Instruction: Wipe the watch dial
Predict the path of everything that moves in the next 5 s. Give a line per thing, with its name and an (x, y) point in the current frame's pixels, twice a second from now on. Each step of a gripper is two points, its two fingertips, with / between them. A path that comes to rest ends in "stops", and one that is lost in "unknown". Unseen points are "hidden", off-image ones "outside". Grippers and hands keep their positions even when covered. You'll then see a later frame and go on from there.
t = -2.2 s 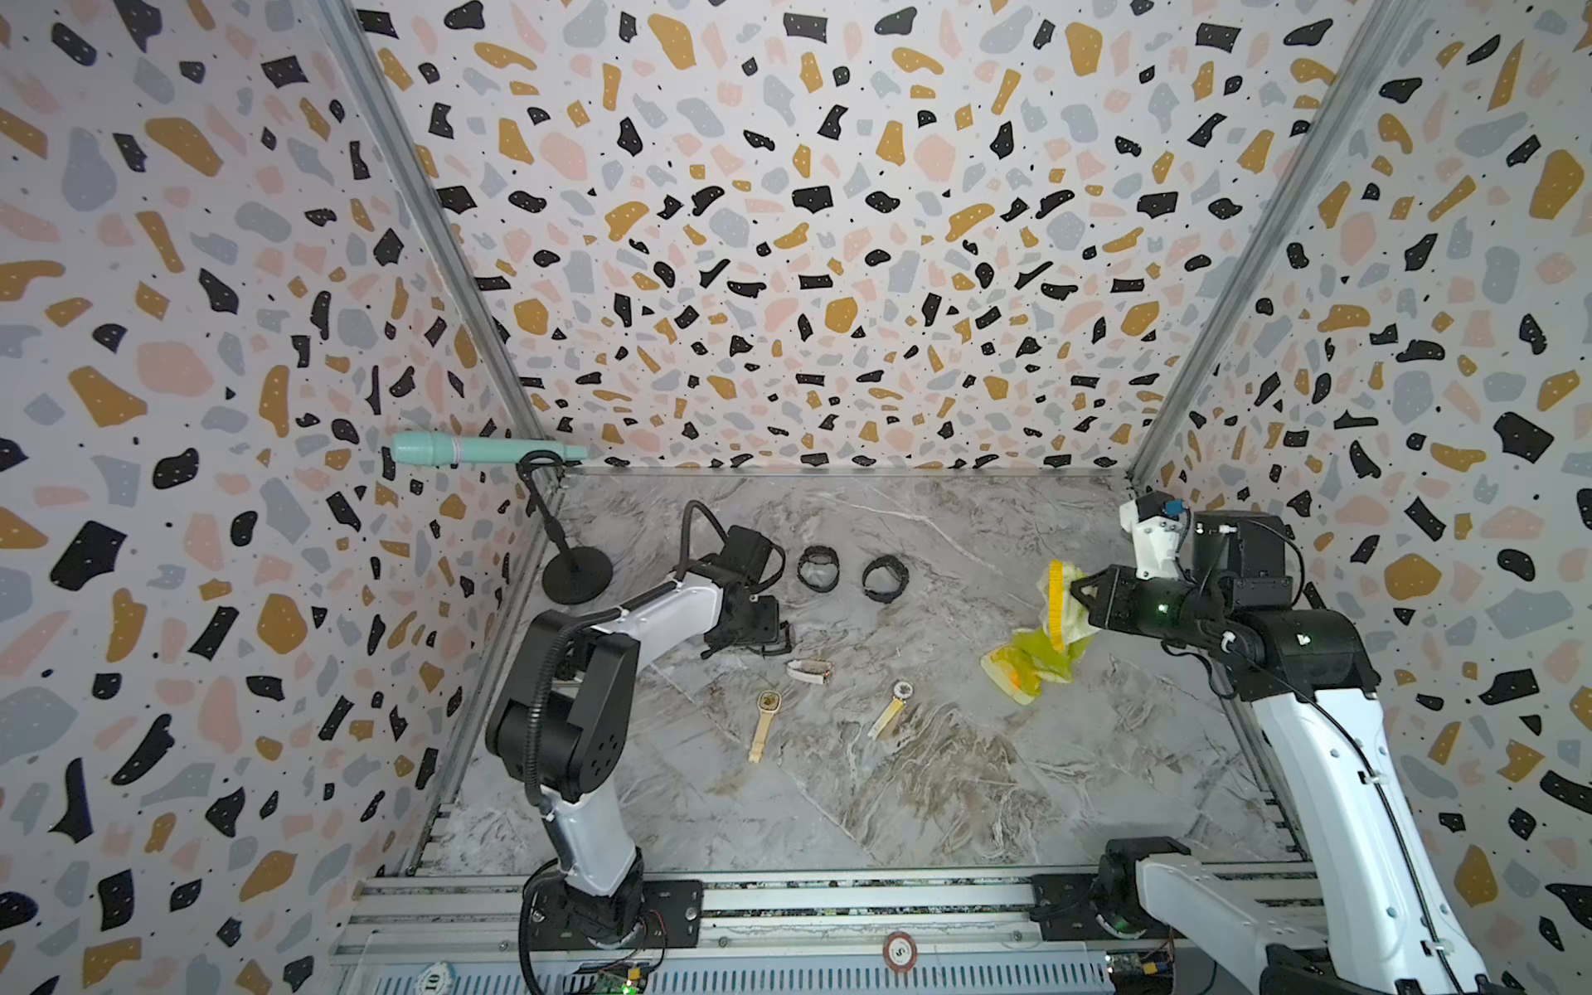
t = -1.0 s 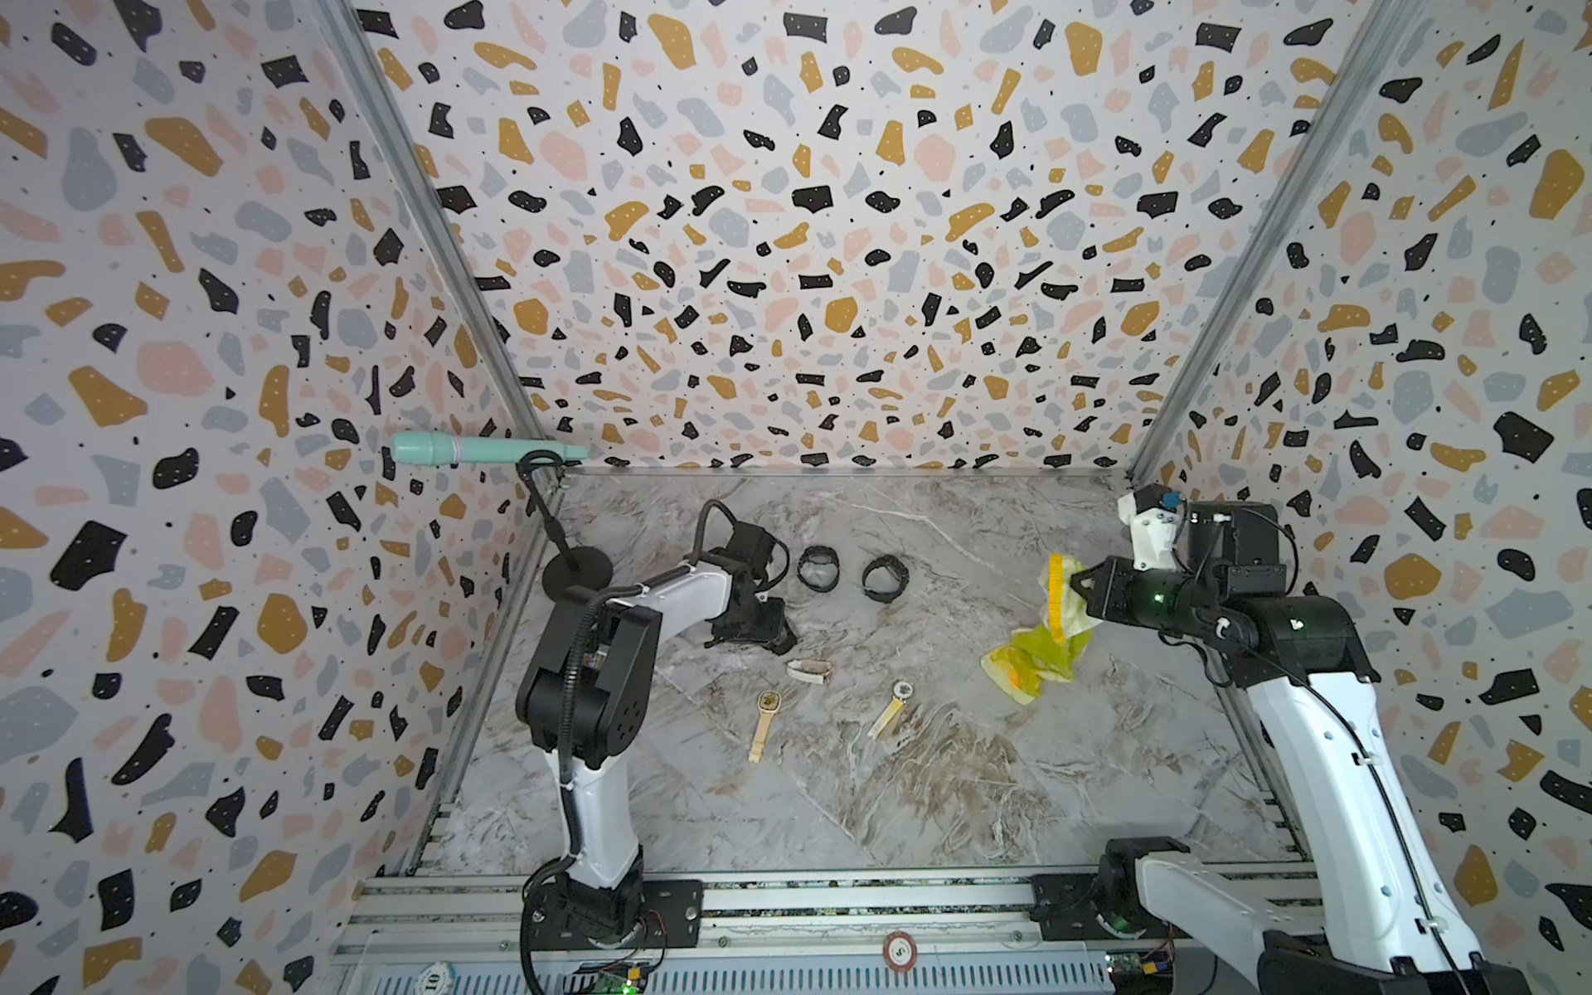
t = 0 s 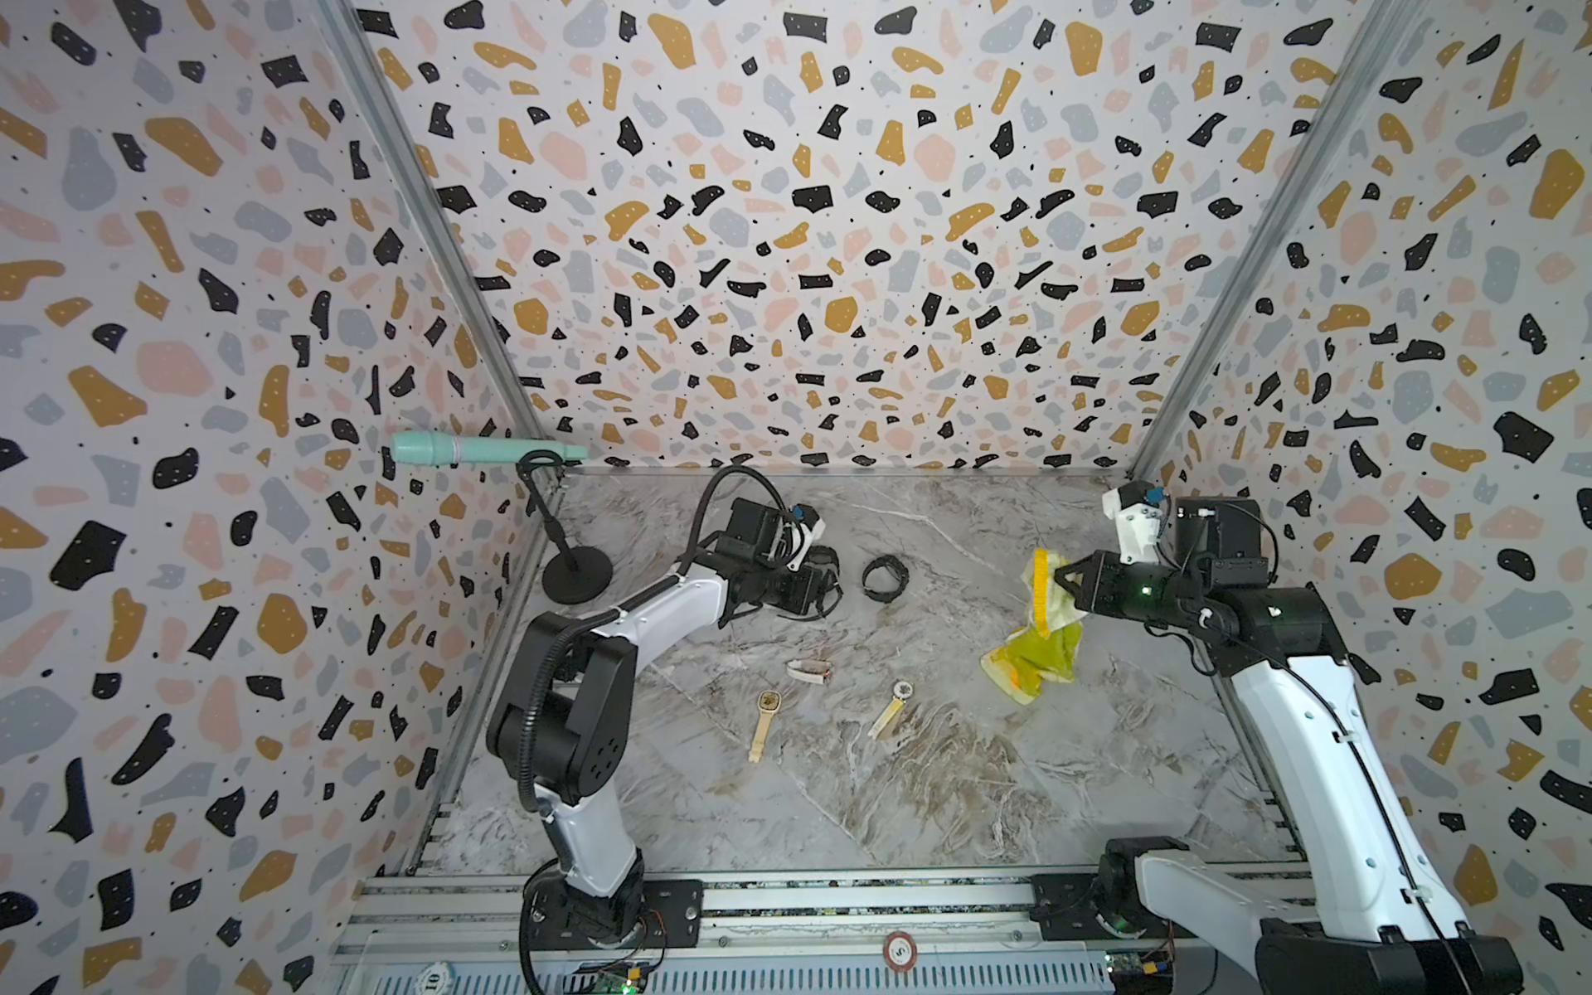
black wristwatch: (821, 595) (868, 542) (888, 527) (876, 532) (888, 516) (897, 504) (890, 504) (881, 497) (895, 487) stops
yellow cloth: (1037, 634) (988, 629) (960, 602) (920, 599) (934, 602) (948, 599) (935, 583) (903, 583) (902, 578) (928, 581) (930, 576)
left gripper: (823, 587)/(818, 599) (863, 540)/(863, 550) (883, 525)/(883, 535) (876, 527)/(876, 537) (884, 509)/(884, 519) (889, 496)/(889, 506) (884, 497)/(884, 506) (880, 490)/(880, 499) (887, 478)/(889, 488) stops
right gripper: (1055, 572)/(1055, 582) (955, 580)/(955, 590) (928, 535)/(928, 545) (893, 520)/(893, 530) (928, 528)/(928, 538) (956, 526)/(956, 536) (930, 501)/(930, 511) (900, 497)/(900, 507) (909, 495)/(909, 505) (950, 496)/(950, 506) (934, 499)/(934, 509)

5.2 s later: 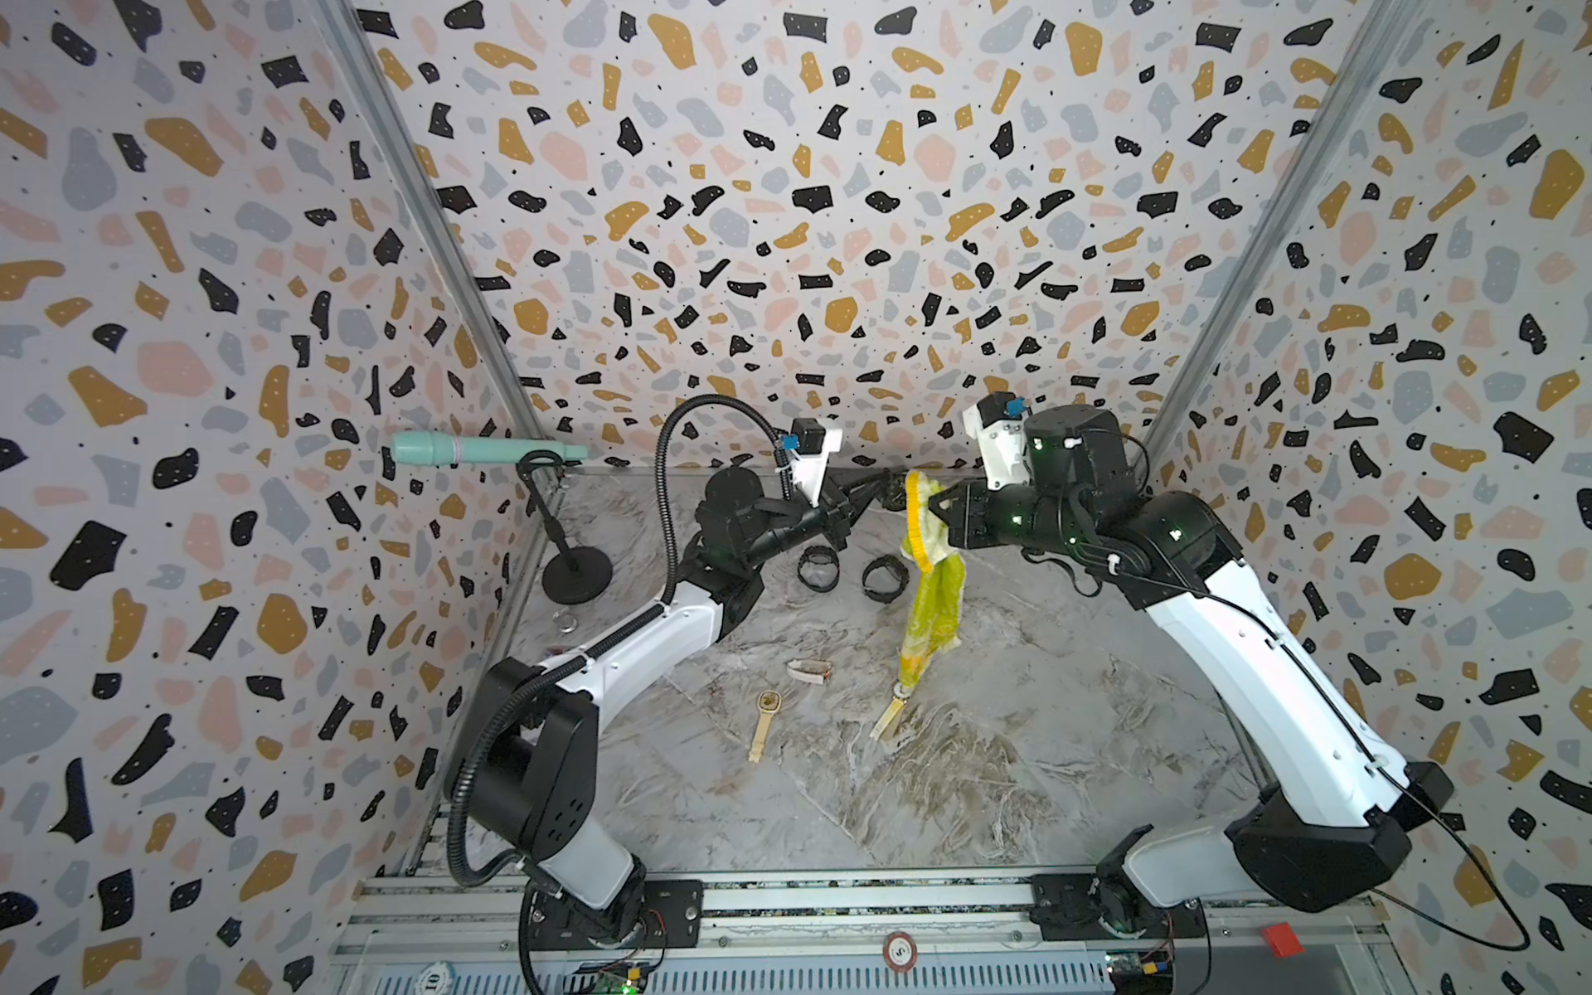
yellow cloth: (930, 575) (910, 569) (890, 568) (913, 576) (968, 568) (944, 560) (920, 552) (910, 575) (968, 555) (963, 570) (920, 557)
right gripper: (928, 500)/(928, 510) (909, 484)/(909, 494) (895, 475)/(895, 485) (921, 487)/(921, 497) (967, 479)/(967, 489) (941, 476)/(941, 486) (915, 473)/(915, 483) (920, 478)/(920, 488) (988, 473)/(988, 483) (973, 480)/(973, 490) (938, 480)/(938, 490)

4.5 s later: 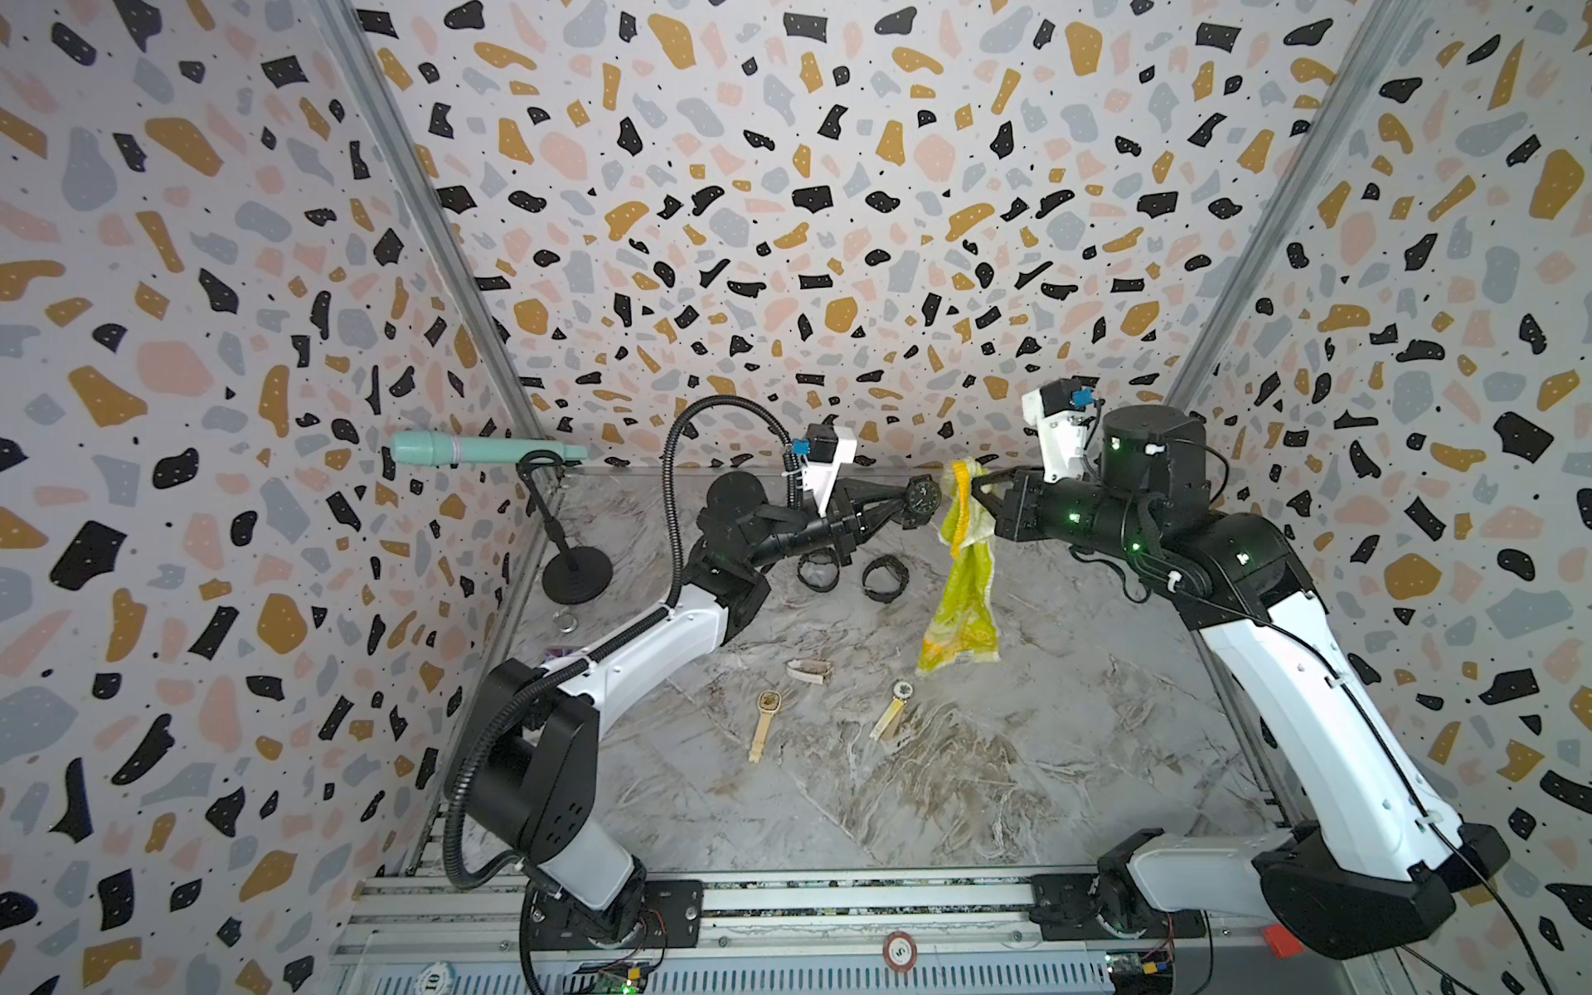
black wristwatch: (915, 498) (910, 493) (920, 490) (935, 488) (938, 488) (925, 500) (842, 548) (789, 594) (761, 617) stops
yellow cloth: (963, 570) (920, 557) (922, 558) (918, 562) (985, 540) (1035, 565) (1032, 575) (1030, 579) (1030, 583) (1030, 585) (1027, 598)
left gripper: (905, 495)/(905, 505) (903, 485)/(903, 495) (913, 485)/(913, 495) (925, 485)/(925, 495) (925, 485)/(925, 495) (913, 495)/(913, 505) (837, 541)/(835, 552) (792, 584)/(787, 596) (766, 604)/(761, 618) (759, 599)/(754, 617) (765, 581)/(758, 602)
right gripper: (973, 480)/(973, 490) (938, 480)/(938, 490) (934, 471)/(934, 481) (938, 463)/(938, 473) (1015, 460)/(1015, 470) (1035, 480)/(1035, 490) (1029, 502)/(1029, 512) (1027, 513)/(1027, 523) (1026, 520)/(1026, 530) (1025, 522)/(1025, 532) (1017, 549)/(1017, 559)

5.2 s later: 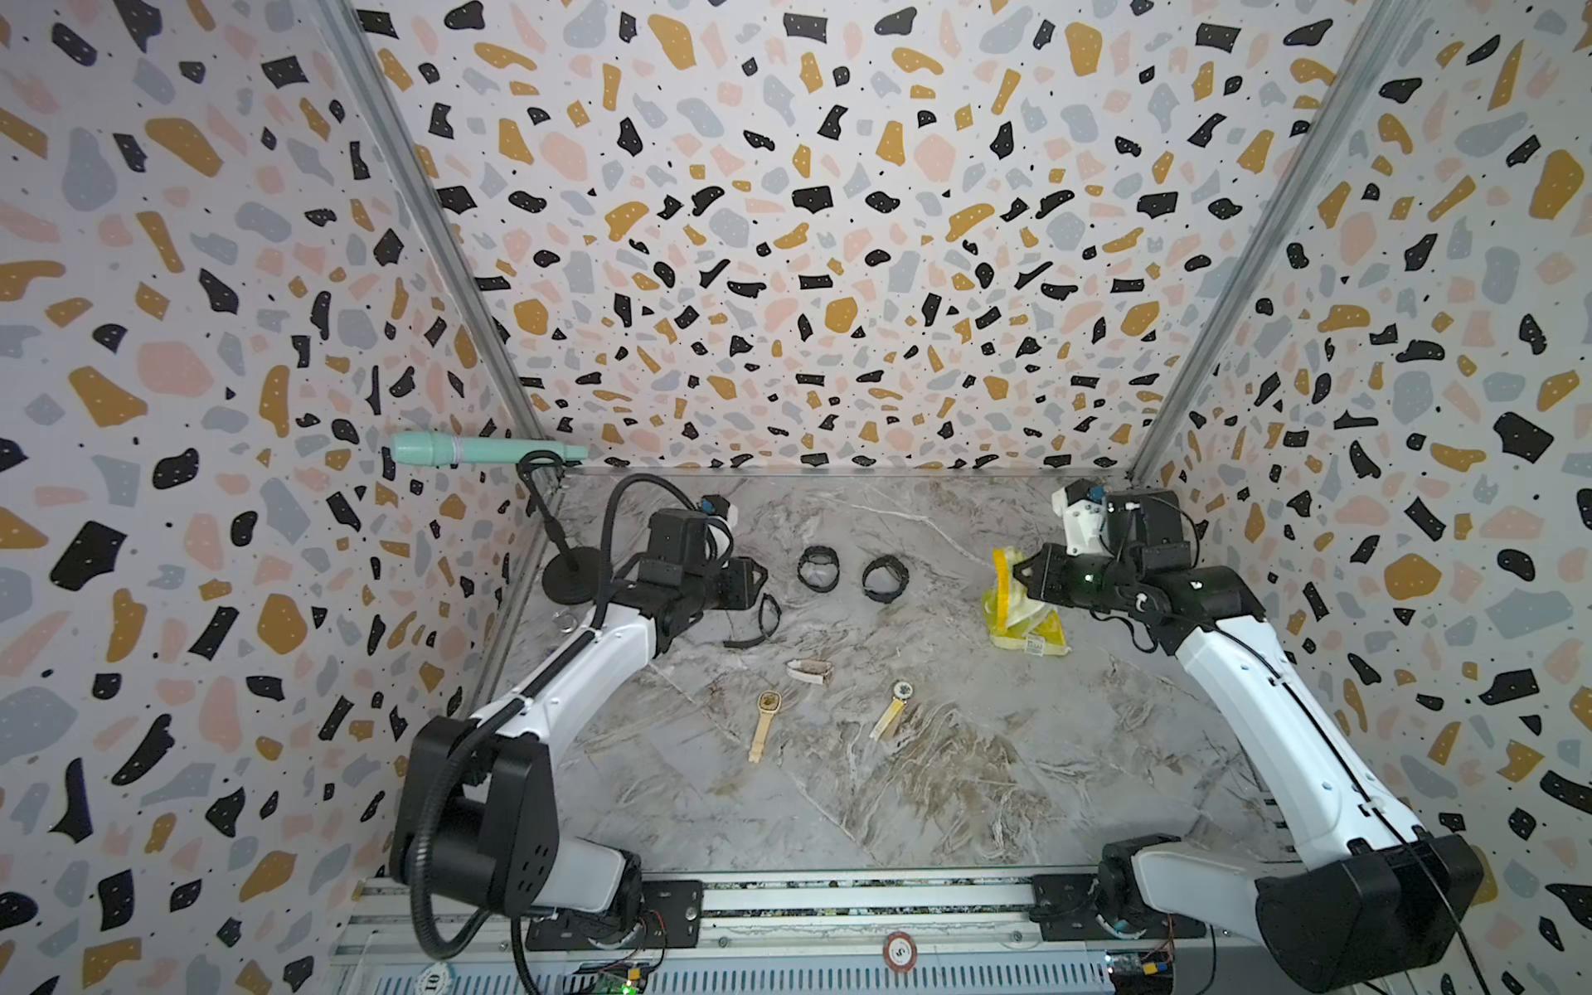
yellow cloth: (1025, 607) (1010, 627) (1001, 638) (980, 647) (978, 647) (974, 648) stops
left gripper: (769, 572)/(761, 595) (838, 654)/(828, 679) (896, 700)/(883, 724) (900, 707)/(886, 729) stops
right gripper: (1012, 567)/(1012, 577) (1002, 607)/(1002, 617) (997, 637)/(997, 647) (955, 636)/(955, 646) (952, 635)/(952, 645) (946, 640)/(946, 650) (923, 644)/(923, 654) (907, 670)/(910, 680) (905, 684)/(908, 694) (930, 682)/(933, 692) (919, 677)/(922, 687)

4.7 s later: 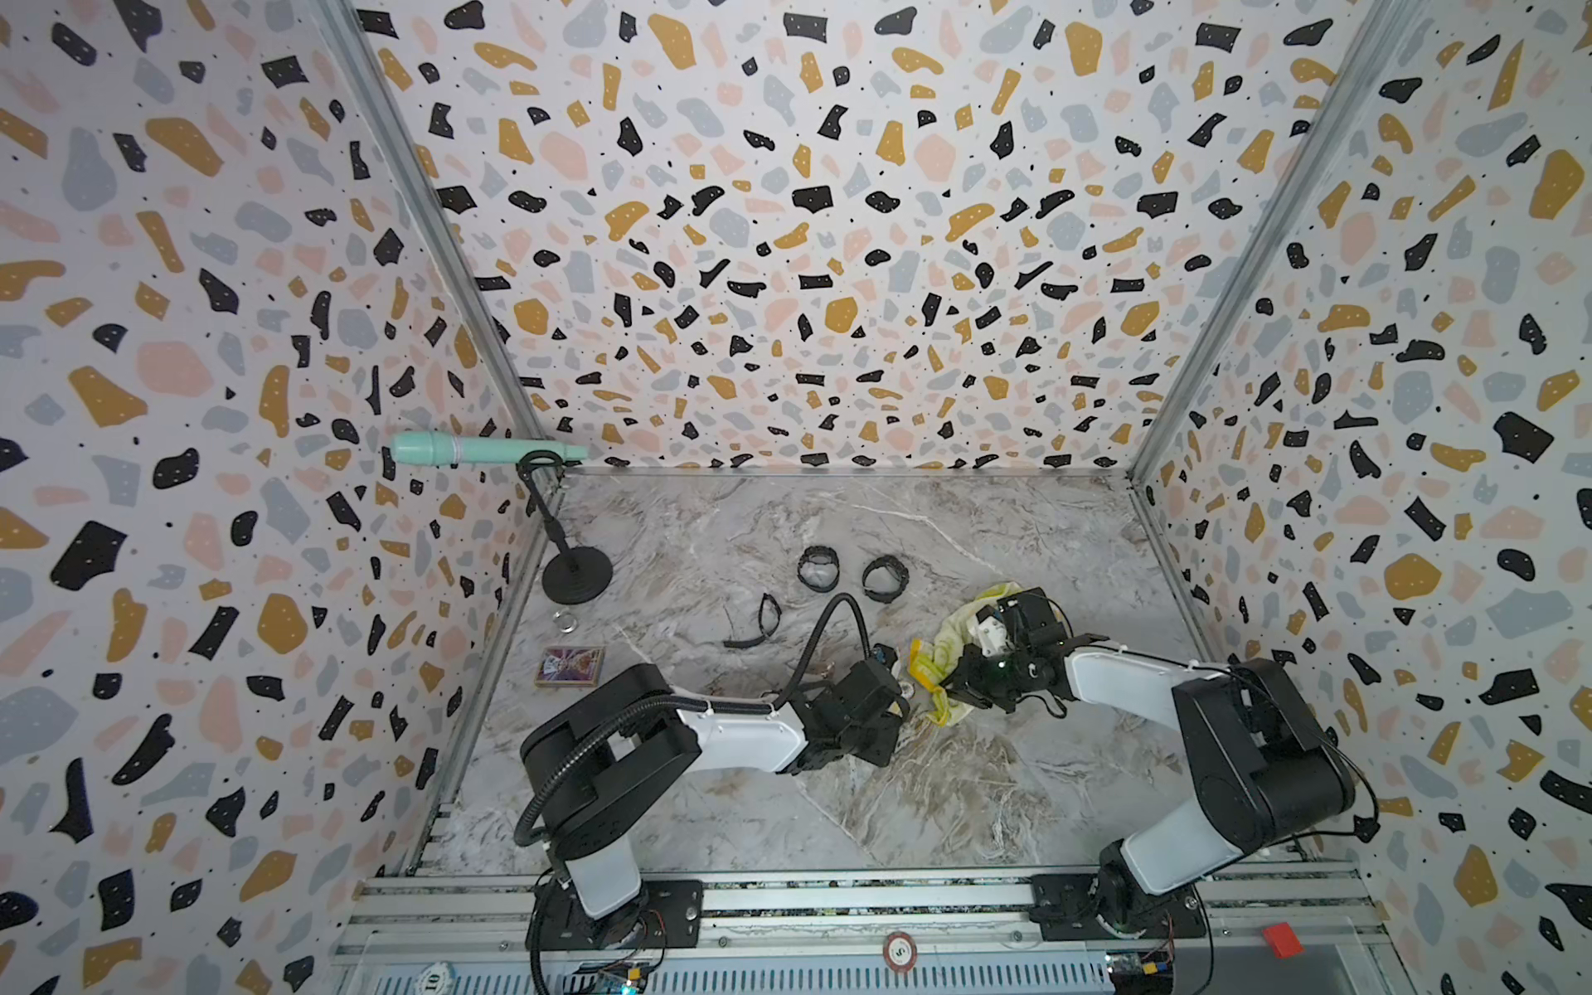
right gripper: (940, 682)/(943, 692) (905, 674)/(908, 684) (925, 669)/(928, 679) (933, 666)/(935, 676) (940, 664)/(942, 674) (938, 662)/(941, 672) (910, 666)/(913, 676) stops

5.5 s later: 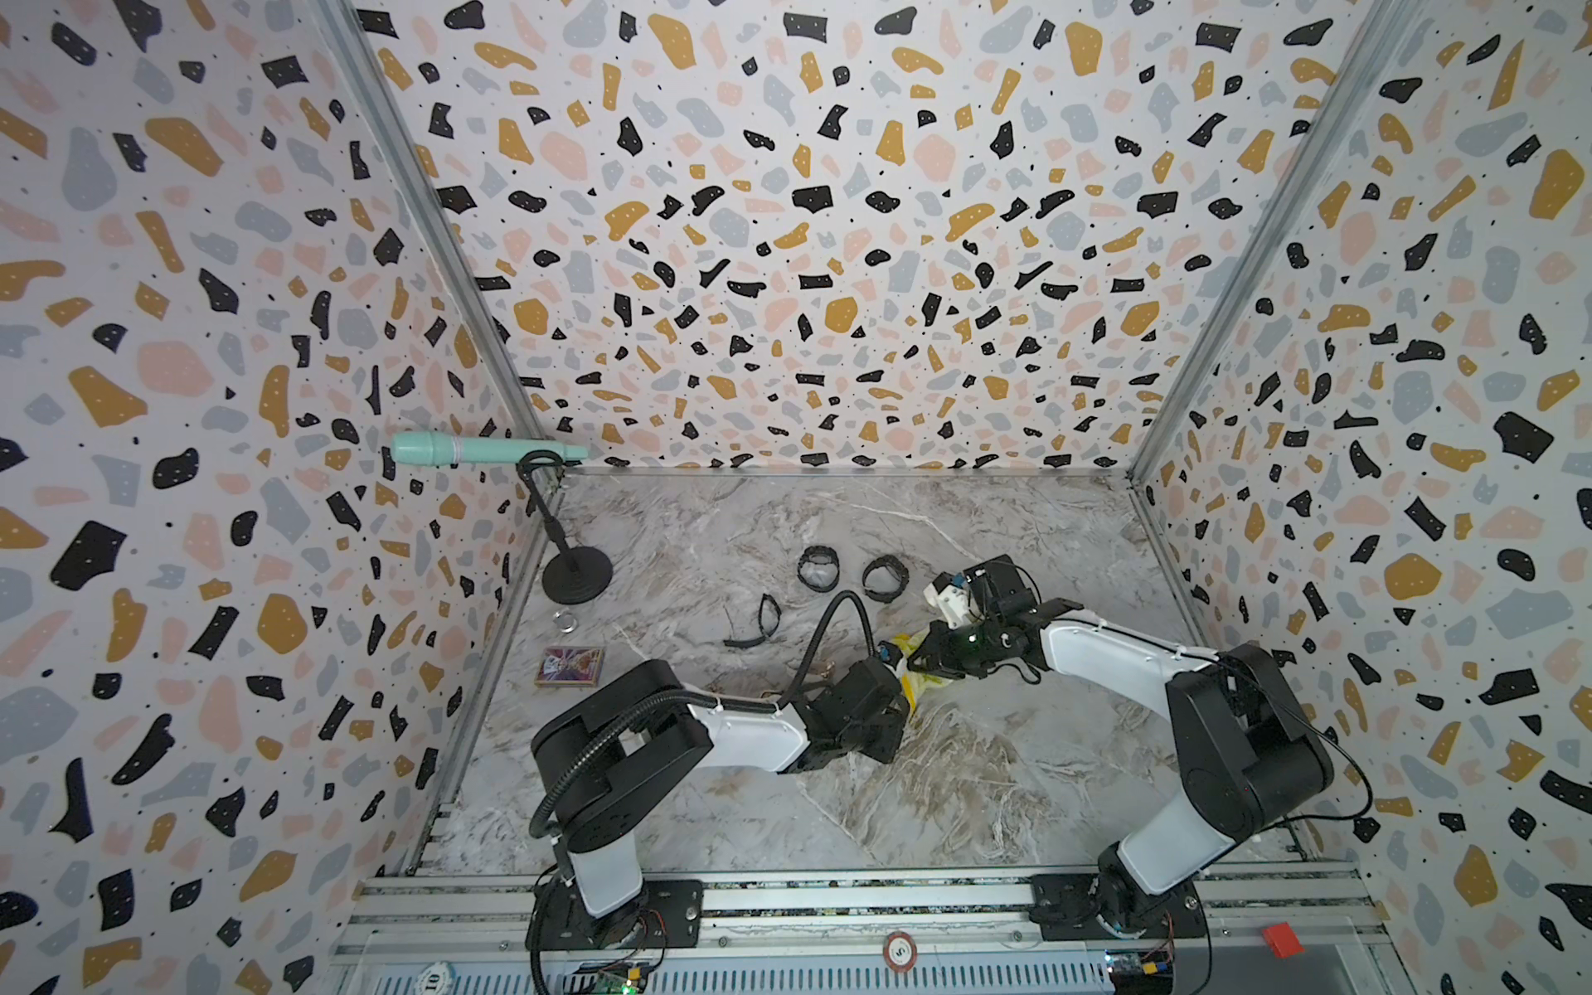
yellow cloth: (958, 649) (965, 649) (965, 644) (987, 637) (1004, 637) stops
cream-strap wristwatch: hidden hidden (898, 704) (903, 697) (914, 675) (918, 659) stops
left gripper: (903, 714)/(893, 726) (903, 714)/(893, 726) (903, 714)/(893, 726) (911, 704)/(901, 717) (925, 678)/(911, 695) (925, 652)/(906, 677) (887, 653)/(869, 678) (849, 654)/(833, 679) (825, 654)/(810, 678) stops
right gripper: (905, 657)/(908, 667) (903, 684)/(905, 694) (948, 677)/(950, 687) (984, 659)/(986, 669) (1011, 656)/(1011, 666) (1027, 654)/(1027, 664) (1023, 653)/(1023, 663) stops

